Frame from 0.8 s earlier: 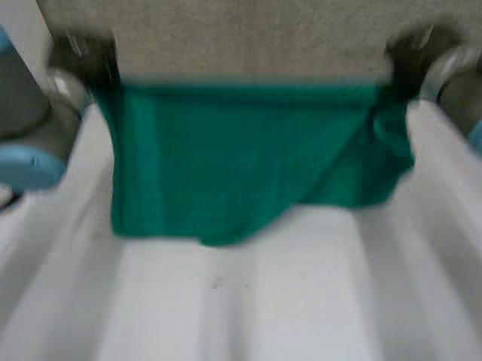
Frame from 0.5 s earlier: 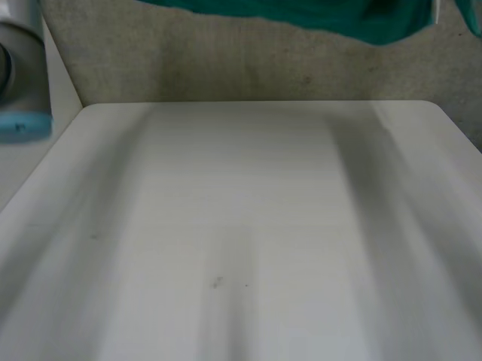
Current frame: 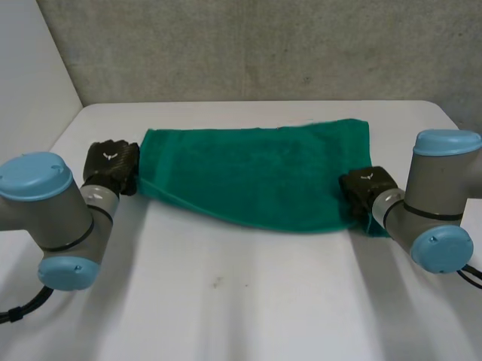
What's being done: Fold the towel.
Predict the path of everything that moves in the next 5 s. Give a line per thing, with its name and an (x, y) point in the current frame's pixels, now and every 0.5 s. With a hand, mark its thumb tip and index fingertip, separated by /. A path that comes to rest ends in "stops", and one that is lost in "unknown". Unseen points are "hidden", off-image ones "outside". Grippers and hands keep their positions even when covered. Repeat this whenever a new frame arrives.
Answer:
green towel: (265, 174) (271, 174) (271, 174) (261, 171) (264, 193) (267, 215) (298, 219) (333, 224) (273, 229) stops
left robot hand: (134, 188)/(136, 171) (123, 180)/(127, 167) (119, 178)/(122, 165) (113, 212)/(117, 197) (129, 198)/(135, 172) (145, 184)/(153, 147) (142, 195)/(150, 142) (136, 202)/(146, 136) (140, 208)/(152, 141) (151, 205)/(165, 136) (154, 208)/(169, 139)
right robot hand: (355, 216)/(344, 195) (377, 229)/(373, 185) (355, 235)/(359, 198) (404, 213)/(396, 194) (389, 196)/(379, 173) (374, 179)/(362, 151) outside outside (211, 247)/(191, 224) (350, 250)/(338, 231) (368, 254)/(361, 233)

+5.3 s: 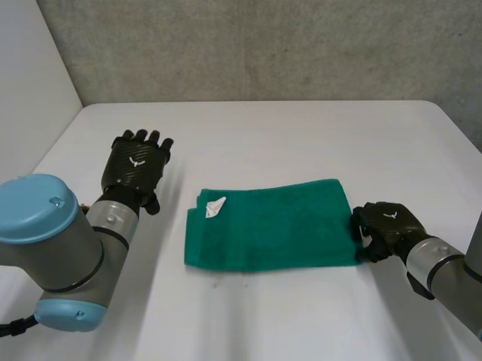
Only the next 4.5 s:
green towel: (273, 229) (274, 227) (273, 228) (273, 228) (273, 228) (272, 228) (255, 233) (240, 237) stops
left robot hand: (154, 211)/(169, 141) (151, 206)/(164, 136) (152, 210)/(163, 140) (154, 217)/(165, 147) (154, 218)/(165, 148) (155, 218)/(166, 147) (168, 203)/(178, 129) (183, 194)/(191, 119) (212, 266)/(207, 203) (156, 157)/(154, 76)
right robot hand: (360, 256)/(355, 233) (272, 246)/(261, 232) (293, 253)/(281, 228) (362, 263)/(350, 228) (359, 267)/(347, 228) (354, 269)/(339, 227) (312, 255)/(287, 203) (274, 244)/(241, 183) (273, 261)/(257, 208) (352, 137)/(351, 60)

